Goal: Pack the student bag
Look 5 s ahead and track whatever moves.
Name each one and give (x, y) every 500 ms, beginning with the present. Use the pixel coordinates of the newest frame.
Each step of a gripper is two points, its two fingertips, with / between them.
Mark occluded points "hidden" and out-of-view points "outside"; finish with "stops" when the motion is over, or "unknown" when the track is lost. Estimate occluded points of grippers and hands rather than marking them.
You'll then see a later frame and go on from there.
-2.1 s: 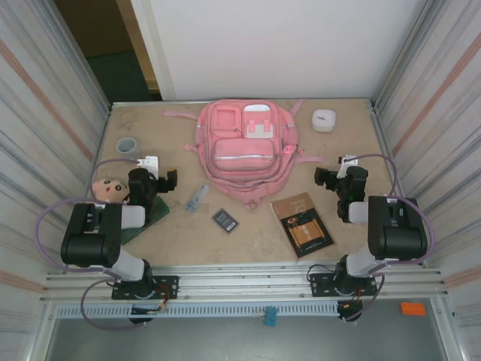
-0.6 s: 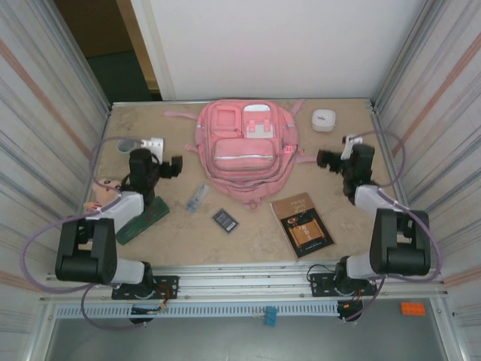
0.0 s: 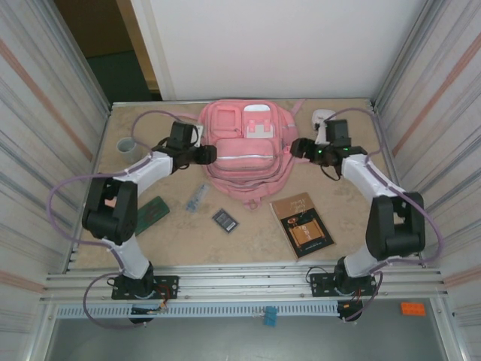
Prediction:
pink backpack: (247, 149) (246, 150) (243, 153) (243, 153) (243, 153) (243, 155) (243, 156) (235, 160) stops
brown and black book: (302, 225) (302, 225) (302, 225) (302, 225) (308, 224) (321, 222) (335, 220) stops
robot's left gripper: (202, 151)/(215, 151) (205, 171)/(214, 170) (207, 174)/(222, 178) (234, 159)/(245, 174) (243, 161)/(248, 181) (246, 170)/(246, 170) (243, 154)/(243, 155) (225, 147)/(225, 148) stops
robot's right gripper: (294, 148)/(311, 153) (260, 176)/(272, 180) (259, 183)/(271, 187) (258, 215)/(270, 218) (263, 224)/(275, 229) (298, 202)/(308, 210) (302, 165)/(312, 169) (293, 165)/(299, 167) (285, 171)/(291, 173) (287, 163)/(290, 164) (302, 166)/(307, 170)

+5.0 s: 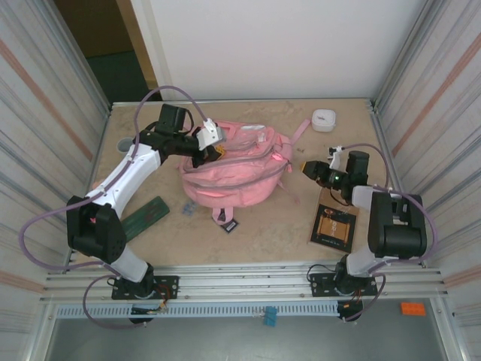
robot's right gripper: (301, 167)/(307, 170) (285, 172)/(291, 174) (291, 157)/(292, 158) (293, 167)/(293, 167) (278, 179)/(278, 179) (298, 172)/(298, 172) (299, 168)/(299, 168) (300, 164)/(307, 167) (288, 176)/(296, 176) (281, 173)/(284, 172) (282, 176)/(282, 176)

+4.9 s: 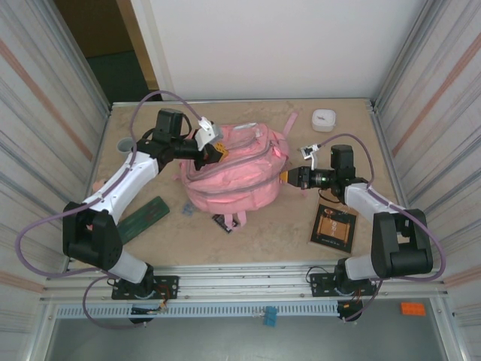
pink backpack: (234, 167) (237, 165) (240, 163) (242, 163) (241, 164) (239, 164) (238, 163) (238, 164) (245, 167) (252, 165) (256, 164)
robot's left gripper: (227, 150)/(228, 151) (233, 145)/(233, 146) (240, 146)/(241, 147) (241, 152)/(241, 153) (237, 146)/(245, 161) (239, 181)/(253, 194) (249, 190)/(263, 198) (252, 193)/(253, 193) (239, 200)/(239, 201) (240, 195)/(241, 195) (241, 193)/(241, 193)
robot's right gripper: (282, 175)/(282, 175) (269, 181)/(269, 181) (257, 183)/(264, 185) (269, 172)/(273, 177) (266, 172)/(266, 172) (262, 168)/(262, 168) (261, 168)/(261, 168) (261, 169)/(261, 169) (274, 167)/(275, 167) (269, 171)/(274, 179) (276, 165)/(276, 165)

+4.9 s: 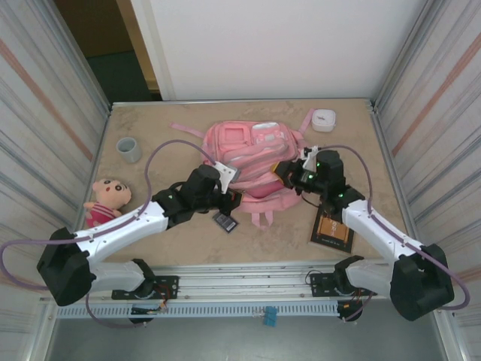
pink backpack: (255, 164) (265, 165) (275, 167) (272, 167) (270, 166) (270, 167) (278, 172) (278, 177) (268, 170) (256, 153) (252, 142)
robot's left gripper: (242, 195)/(242, 195) (220, 175)/(220, 176) (238, 187)/(247, 195) (248, 187)/(253, 193) (256, 193)/(256, 194) (255, 193)/(256, 193) (239, 179)/(239, 179) (223, 172)/(226, 173) (202, 156)/(218, 160) (193, 171)/(210, 172) (194, 184)/(210, 181)
robot's right gripper: (273, 168)/(274, 168) (292, 140)/(292, 141) (286, 147)/(286, 147) (284, 150)/(284, 151) (279, 149)/(284, 156) (274, 167)/(275, 168) (282, 143)/(283, 144) (285, 141)/(285, 142) (274, 137)/(275, 137) (266, 140)/(266, 140) (269, 162)/(280, 169)

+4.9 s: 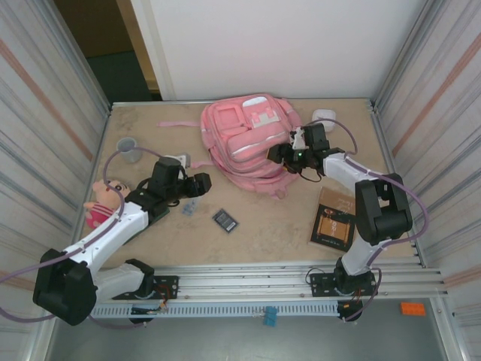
brown and black book: (335, 220) (335, 220) (335, 220) (335, 220) (333, 219) (325, 214) (314, 209) (314, 209) (310, 205) stops
robot's left gripper: (193, 181)/(209, 179) (200, 190)/(216, 188) (201, 190)/(217, 188) (206, 186)/(222, 185) (234, 183)/(250, 184) (244, 188)/(258, 190) (272, 190)/(283, 192) (294, 195)/(302, 198) (289, 201)/(295, 204) (284, 201)/(289, 203) (284, 200)/(292, 203)
robot's right gripper: (268, 156)/(277, 162) (277, 176)/(291, 183) (286, 158)/(296, 163) (262, 174)/(273, 179) (341, 178)/(351, 190) (319, 204)/(329, 214) (338, 186)/(348, 199) (333, 198)/(341, 210) (327, 201)/(334, 212) (318, 187)/(323, 197) (319, 198)/(327, 209)

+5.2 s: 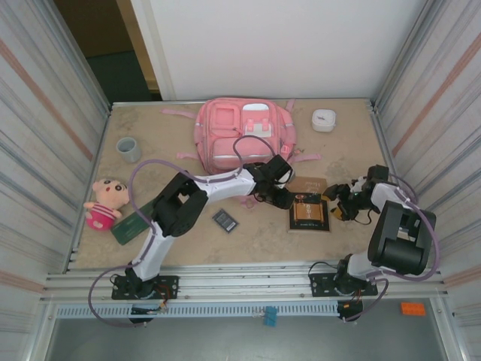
brown and black book: (309, 205) (309, 205) (306, 204) (299, 197) (298, 192) (289, 162) (262, 196) (259, 201) (260, 195) (263, 185) (264, 179)
robot's left gripper: (282, 201)/(291, 204) (303, 194)/(306, 196) (293, 201)/(296, 202) (288, 196)/(291, 197) (286, 195)/(294, 199) (261, 158)/(274, 181) (232, 174)/(236, 204) (240, 196)/(240, 205) (238, 194)/(239, 198) (239, 183)/(240, 187) (239, 181)/(239, 185)
robot's right gripper: (324, 198)/(332, 211) (328, 200)/(337, 213) (318, 203)/(326, 214) (307, 190)/(311, 199) (316, 198)/(317, 199) (304, 168)/(306, 168) (281, 196)/(281, 193) (275, 199)/(275, 196) (291, 178)/(303, 160) (293, 179)/(307, 164) (288, 186)/(289, 182)

